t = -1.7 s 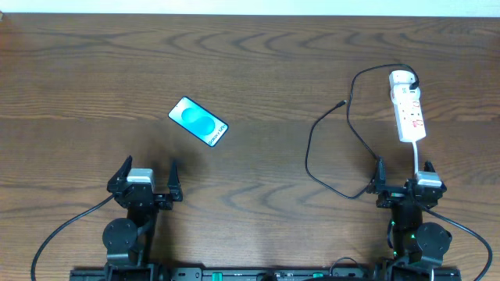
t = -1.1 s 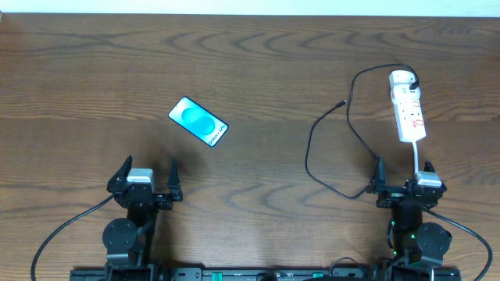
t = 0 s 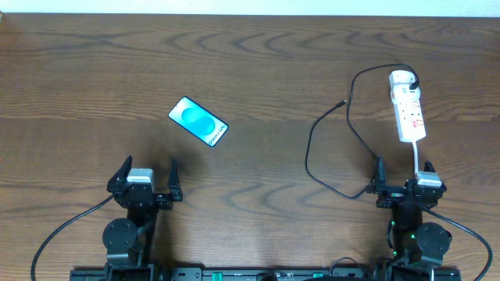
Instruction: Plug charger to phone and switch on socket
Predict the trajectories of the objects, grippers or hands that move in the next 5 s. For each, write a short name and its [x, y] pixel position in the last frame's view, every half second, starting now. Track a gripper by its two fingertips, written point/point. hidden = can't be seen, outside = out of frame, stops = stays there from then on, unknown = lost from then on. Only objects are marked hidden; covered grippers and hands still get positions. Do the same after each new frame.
robot's left gripper: [132, 159]/[173, 161] [108, 148]/[158, 150] [56, 151]/[119, 143] [64, 59]/[122, 52] [95, 55]/[143, 45] [148, 76]/[184, 65] [158, 91]/[190, 69] [171, 116]/[198, 93] [184, 129]/[209, 108] [186, 133]/[210, 111] [186, 134]/[210, 112]

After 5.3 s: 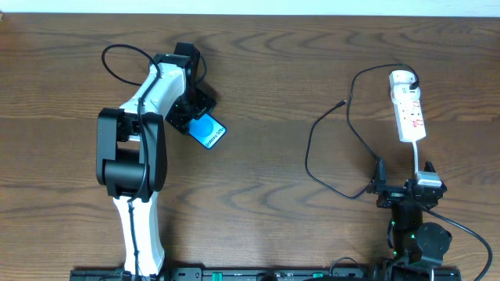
smartphone with blue screen: [198, 123] [199, 125] [203, 130] [224, 135] [248, 135] [269, 141] [273, 142] stops
robot's left gripper: [188, 132]/[207, 115] [188, 133]/[207, 117] [193, 138]/[214, 122] [217, 142]/[237, 125] [241, 142]/[256, 119] [266, 148]/[281, 124] stops
robot's right gripper: [382, 156]/[427, 159] [382, 156]/[427, 159] [382, 156]/[427, 159] [382, 156]/[427, 159] [382, 156]/[427, 159] [382, 156]/[427, 159] [382, 156]/[427, 159] [382, 156]/[427, 159] [382, 155]/[427, 159] [362, 159]/[384, 160] [361, 159]/[377, 159]

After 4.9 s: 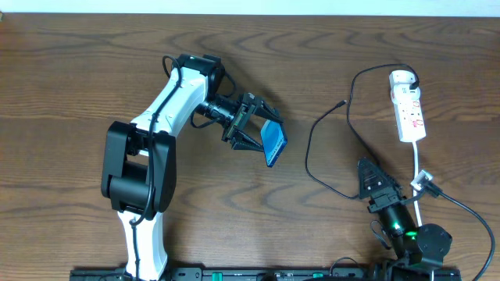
smartphone with blue screen: [273, 142] [273, 142] [274, 140] [274, 139] [274, 133] [273, 132] [273, 132] [274, 132] [282, 125] [334, 110] [305, 113]
robot's left gripper: [267, 147]/[282, 124] [267, 147]/[282, 123] [267, 146]/[282, 122] [268, 144]/[282, 121] [268, 143]/[283, 120] [268, 143]/[283, 120] [268, 143]/[283, 120] [268, 143]/[282, 120] [254, 126]/[270, 97] [164, 113]/[178, 81] [118, 185]/[160, 167]
robot's right gripper: [362, 158]/[373, 163] [380, 139]/[417, 139] [353, 115]/[391, 122] [289, 123]/[322, 123] [264, 144]/[304, 150] [259, 136]/[287, 143] [262, 135]/[280, 140] [269, 138]/[273, 139] [276, 136]/[276, 136] [333, 120]/[333, 120] [291, 106]/[291, 106]

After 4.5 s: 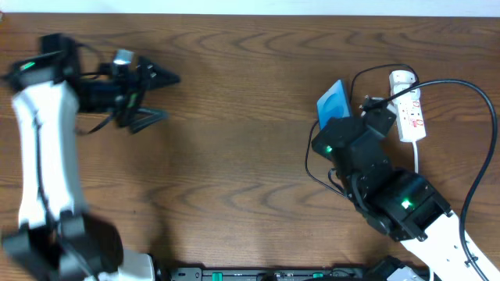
smartphone with blue screen: [334, 110] [305, 113] [276, 117] [265, 116] [255, 122] [243, 133] [244, 133] [246, 131] [244, 133] [241, 134] [239, 136]
robot's left gripper: [164, 113]/[178, 81] [118, 185]/[160, 167] [125, 182]/[154, 163] [185, 140]/[179, 119] [232, 140]/[227, 120] [226, 131]/[220, 115] [232, 127]/[228, 111] [240, 127]/[236, 113] [244, 129]/[242, 120] [245, 129]/[244, 125] [245, 128]/[244, 126]
robot's right gripper: [333, 120]/[333, 120] [291, 106]/[291, 106] [276, 121]/[276, 121] [274, 123]/[274, 123] [260, 130]/[260, 130] [247, 141]/[247, 141] [250, 139]/[250, 139] [252, 136]/[252, 136] [246, 144]/[246, 144] stops

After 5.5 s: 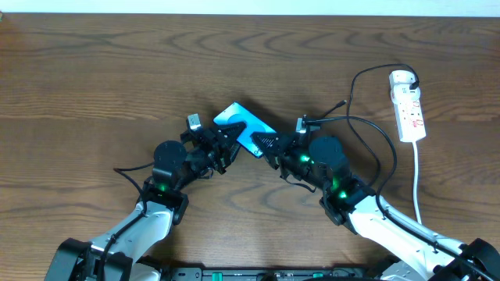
smartphone with blue screen: [245, 130] [245, 129] [243, 130] [240, 132] [235, 131] [227, 104] [248, 96] [256, 108] [259, 114] stops
robot's left gripper: [245, 130]/[244, 124] [245, 128]/[244, 125] [245, 128]/[244, 125] [244, 127]/[244, 126] [241, 132]/[240, 131] [230, 87]/[230, 86] [253, 94]/[253, 93] [263, 110]/[263, 109] stops
robot's right gripper: [254, 135]/[254, 135] [253, 135]/[253, 135] [249, 137]/[249, 137] [248, 138]/[248, 138] [248, 136]/[254, 141] [283, 130]/[299, 136] [322, 114]/[345, 125] [320, 97]/[358, 111] [318, 103]/[339, 115] [323, 100]/[337, 108] [310, 125]/[312, 125]

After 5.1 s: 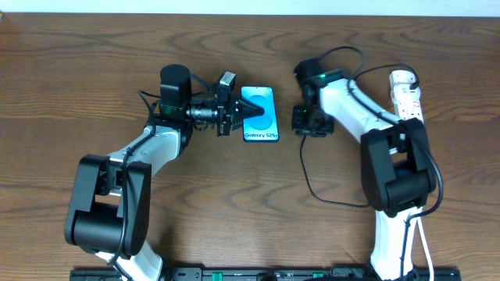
smartphone with blue screen: [259, 114] [259, 114] [259, 114] [259, 114] [260, 107] [264, 95] [265, 90] [266, 92] stops
black charger cable: [353, 137] [352, 137] [352, 137] [354, 137] [356, 141] [349, 149] [343, 153] [342, 150] stops
robot's left gripper: [263, 112]/[263, 111] [263, 113]/[263, 112] [263, 113]/[263, 112] [263, 113]/[263, 112] [263, 105]/[263, 104] [268, 88]/[269, 87] [269, 88]/[269, 88] [269, 90]/[269, 89] stops
robot's right gripper: [303, 131]/[314, 131] [301, 119]/[310, 121] [305, 124]/[308, 124] [308, 126]/[308, 126] [327, 135]/[327, 135] [294, 163]/[294, 163] [286, 162]/[286, 162] [281, 160]/[281, 160] [281, 155]/[281, 155] [276, 158]/[276, 158] [277, 154]/[277, 154]

